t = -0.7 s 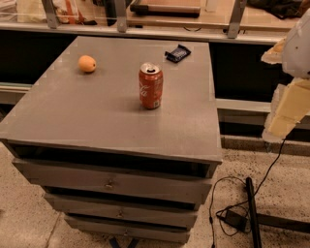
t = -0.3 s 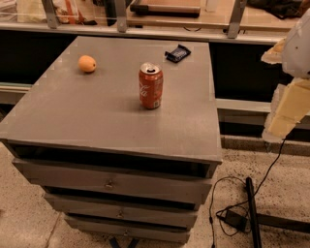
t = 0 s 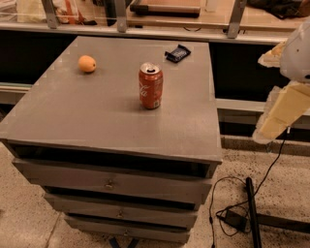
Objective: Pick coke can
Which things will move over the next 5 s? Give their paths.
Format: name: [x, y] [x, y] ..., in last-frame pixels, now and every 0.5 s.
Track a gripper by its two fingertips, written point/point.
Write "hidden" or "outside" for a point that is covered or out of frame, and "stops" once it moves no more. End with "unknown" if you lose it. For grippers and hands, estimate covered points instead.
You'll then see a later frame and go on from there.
white gripper with yellow fingers: [259, 139]/[259, 61] [240, 139]/[250, 66] [222, 137]/[239, 69] [204, 134]/[227, 72] [186, 131]/[215, 75] [174, 132]/[205, 78] [157, 128]/[187, 78] [141, 123]/[171, 76] [132, 117]/[161, 73] [130, 112]/[158, 70] [128, 105]/[149, 73]

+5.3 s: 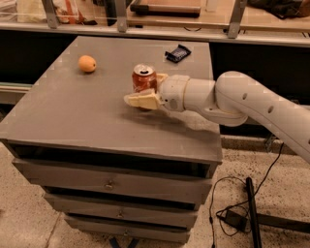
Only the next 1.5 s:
red coke can: [145, 88] [140, 86] [136, 80] [135, 74]
white gripper with yellow fingers: [126, 99]/[140, 77] [124, 95]/[135, 78] [121, 89]/[131, 73] [120, 83]/[129, 67]

